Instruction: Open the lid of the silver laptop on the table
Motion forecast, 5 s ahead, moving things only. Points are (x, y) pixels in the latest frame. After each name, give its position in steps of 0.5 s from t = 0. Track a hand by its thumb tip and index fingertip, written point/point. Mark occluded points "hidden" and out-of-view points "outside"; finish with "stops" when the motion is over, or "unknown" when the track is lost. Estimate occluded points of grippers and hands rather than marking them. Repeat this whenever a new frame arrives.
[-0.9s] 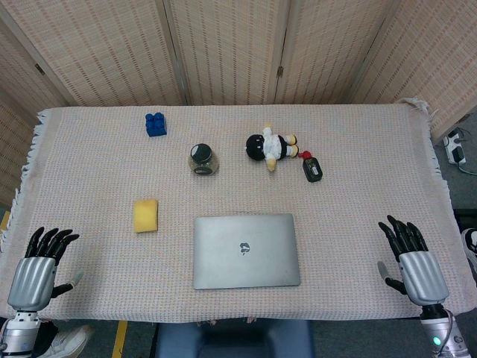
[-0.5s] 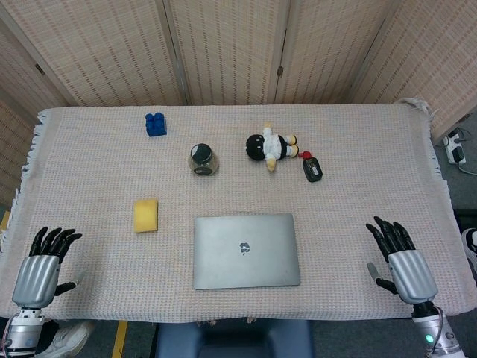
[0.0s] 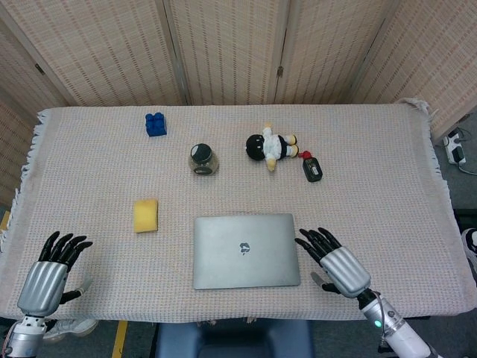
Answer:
silver laptop: (246, 251) (246, 251) (246, 251) (246, 251) (245, 247) (244, 241) (243, 231) (241, 222) (240, 217) (240, 213) (240, 211)
left robot hand: (92, 278)/(92, 243) (90, 283)/(91, 247) (88, 285)/(88, 249) (86, 285)/(85, 248) (88, 286)/(88, 249) (96, 286)/(96, 251) (120, 296)/(125, 269) (156, 295)/(170, 264) (179, 282)/(197, 253) (199, 268)/(214, 242) (205, 260)/(215, 236)
right robot hand: (312, 273)/(295, 239) (264, 284)/(240, 257) (250, 290)/(222, 266) (246, 289)/(218, 265) (243, 285)/(216, 262) (240, 278)/(215, 259) (236, 265)/(212, 247) (230, 251)/(208, 234) (228, 244)/(206, 227) (227, 239)/(207, 221) (228, 238)/(208, 221)

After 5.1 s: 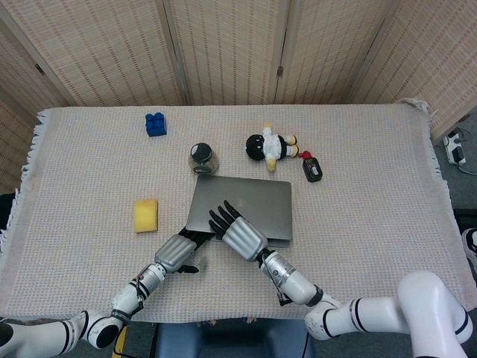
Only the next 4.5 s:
silver laptop: (240, 211) (239, 209) (240, 206) (240, 204) (239, 198) (237, 189) (236, 184) stops
left robot hand: (206, 258)/(215, 235) (206, 257)/(215, 235) (206, 258)/(215, 235) (206, 260)/(215, 236) (206, 261)/(215, 237) (206, 261)/(216, 237) (202, 259)/(212, 233) (190, 253)/(202, 223) (148, 235)/(159, 204) (90, 248)/(92, 213)
right robot hand: (228, 238)/(209, 221) (233, 236)/(215, 217) (236, 216)/(220, 194) (244, 190)/(229, 164) (254, 163)/(241, 132) (263, 144)/(254, 108) (273, 139)/(264, 100) (278, 147)/(264, 109) (330, 192)/(318, 154) (383, 245)/(380, 206)

